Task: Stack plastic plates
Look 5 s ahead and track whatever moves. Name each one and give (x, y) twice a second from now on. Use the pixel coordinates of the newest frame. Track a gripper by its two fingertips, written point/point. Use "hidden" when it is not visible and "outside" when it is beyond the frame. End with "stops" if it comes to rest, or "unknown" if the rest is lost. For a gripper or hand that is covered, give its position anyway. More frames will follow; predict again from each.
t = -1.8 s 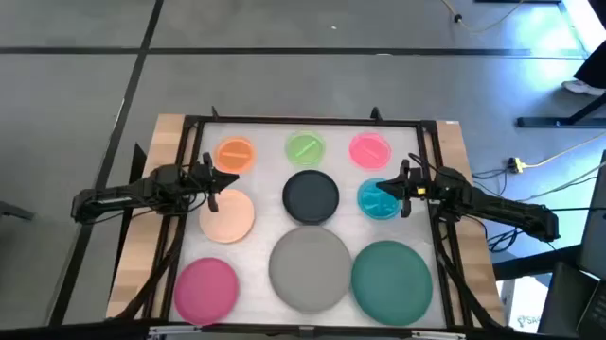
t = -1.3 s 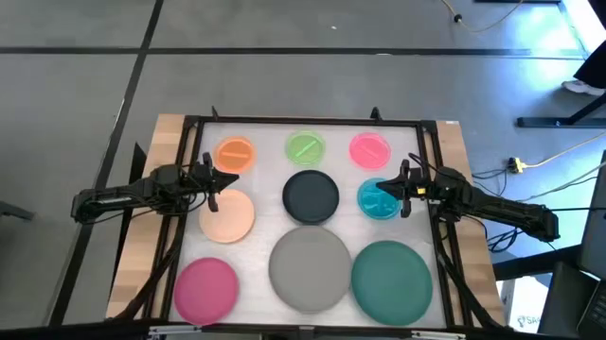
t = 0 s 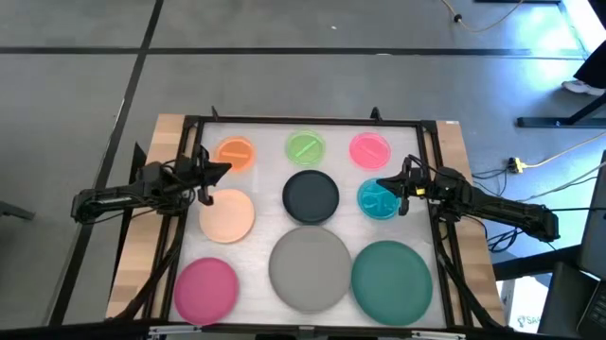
robot's left gripper: (231, 165)/(231, 166) (236, 172)/(236, 172) (248, 174)/(248, 175) (248, 163)/(248, 163) stops
robot's right gripper: (376, 182)/(376, 182) (377, 180)/(377, 180) (375, 190)/(375, 190) (357, 207)/(357, 207) (337, 224)/(337, 224) (332, 234)/(336, 224) (332, 239)/(336, 229) (329, 237)/(331, 234) (323, 235)/(323, 235) (318, 234)/(318, 234) (329, 225)/(329, 225)

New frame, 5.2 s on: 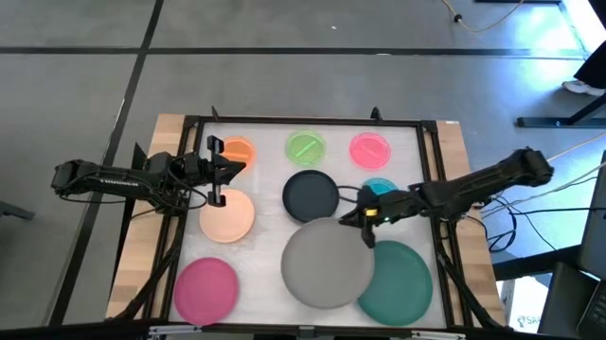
large gray plate: (328, 263) (329, 259) (308, 271) (309, 276) stops
large dark green plate: (392, 283) (392, 283) (392, 283) (393, 284) (393, 284) (393, 284) (393, 284) (393, 284) (393, 284) (388, 289) (377, 288)
robot's right gripper: (340, 221)/(340, 221) (343, 216)/(343, 216) (318, 231)/(318, 231) (318, 235)/(318, 235) (326, 248)/(326, 241) (369, 251)/(369, 243) (383, 244)/(384, 237) (382, 247)/(383, 239) (383, 249)/(384, 242) (385, 248)/(385, 247) (380, 250)/(380, 250)

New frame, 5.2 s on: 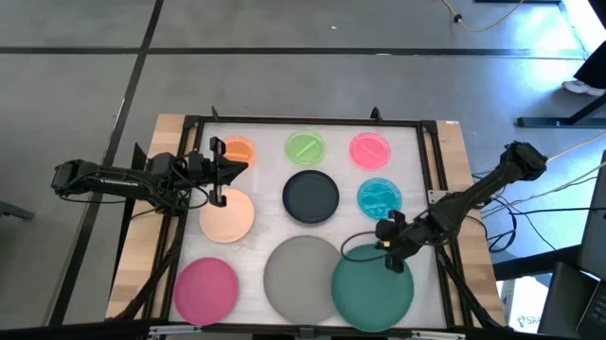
large dark green plate: (372, 288) (349, 281) (322, 274) (314, 274) (310, 276) stops
robot's left gripper: (248, 164)/(248, 165) (251, 167)/(251, 167) (256, 170)/(256, 170) (256, 177)/(256, 178) (256, 170)/(256, 176) (267, 177)/(267, 186) (277, 181)/(278, 189) (291, 199)/(290, 207) (294, 214)/(292, 221) (291, 213)/(289, 219) (291, 214)/(290, 215)
robot's right gripper: (376, 247)/(376, 247) (360, 241)/(360, 241) (332, 232)/(332, 232) (320, 228)/(320, 226) (320, 226)/(321, 217) (332, 222)/(333, 211) (326, 215)/(327, 204) (322, 217)/(322, 205) stops

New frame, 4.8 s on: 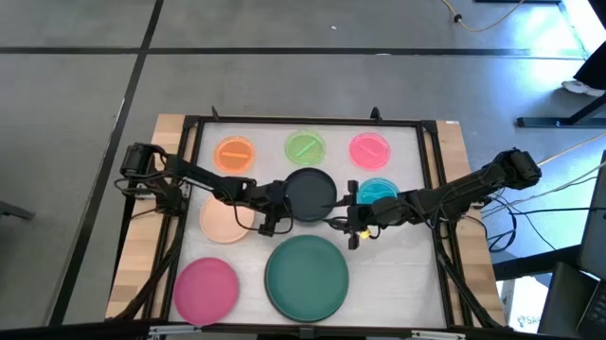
black plate: (310, 195) (298, 189) (304, 228) (305, 256) (307, 269) (311, 276) stops
magenta plate: (205, 291) (205, 291) (205, 291) (205, 291) (205, 291) (205, 291) (205, 291) (205, 291) (210, 293) (222, 298) (244, 293)
robot's left gripper: (290, 213)/(289, 216) (293, 215)/(293, 215) (295, 244)/(295, 244) (283, 290)/(283, 291) (286, 287)/(284, 289) (262, 275)/(259, 282) (232, 253)/(232, 261) (221, 259)/(220, 266) (220, 261)/(220, 266) (225, 267)/(225, 267) (242, 260)/(242, 260)
robot's right gripper: (323, 219)/(323, 207) (326, 219)/(326, 208) (342, 224)/(342, 213) (344, 223)/(345, 212) (344, 223)/(345, 212) (344, 222)/(345, 211) (344, 221)/(345, 211) (343, 217)/(345, 206) stops

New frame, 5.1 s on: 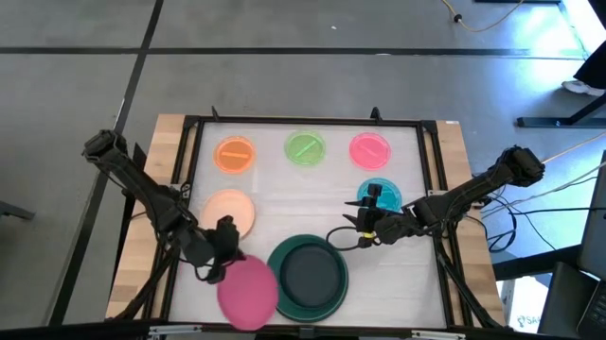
magenta plate: (247, 293) (291, 275) (310, 272) stops
peach plate: (227, 215) (227, 215) (227, 215) (227, 215) (227, 215) (227, 215) (228, 217) (229, 218) (229, 218) (241, 220) (273, 234)
robot's left gripper: (246, 257)/(246, 257) (285, 241)/(285, 241) (302, 242)/(302, 242) (301, 242)/(300, 248) (280, 232)/(280, 239) (242, 228)/(242, 233) (231, 233)/(231, 239) (235, 241)/(235, 246) (232, 242)/(232, 247) (238, 243)/(238, 244) (264, 257)/(264, 257)

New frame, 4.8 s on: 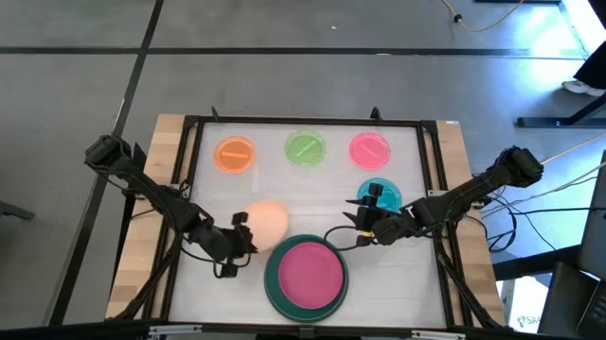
peach plate: (263, 225) (292, 252) (305, 269) (308, 276) stops
small translucent blue plate: (379, 198) (379, 198) (379, 198) (379, 198) (379, 198) (379, 198) (380, 195) (361, 197) (334, 230) (317, 258) (312, 267)
robot's left gripper: (258, 252)/(258, 252) (278, 279)/(277, 279) (285, 290)/(284, 290) (283, 281)/(279, 286) (265, 268)/(262, 274) (264, 242)/(263, 248) stops
robot's right gripper: (344, 212)/(346, 201) (344, 212)/(346, 201) (344, 212)/(346, 201) (344, 212)/(346, 201) (356, 216)/(359, 207) (365, 218)/(367, 209) (367, 213)/(368, 208) (358, 213)/(358, 213) (337, 242)/(337, 242) (337, 281)/(337, 281) (331, 283)/(331, 283)

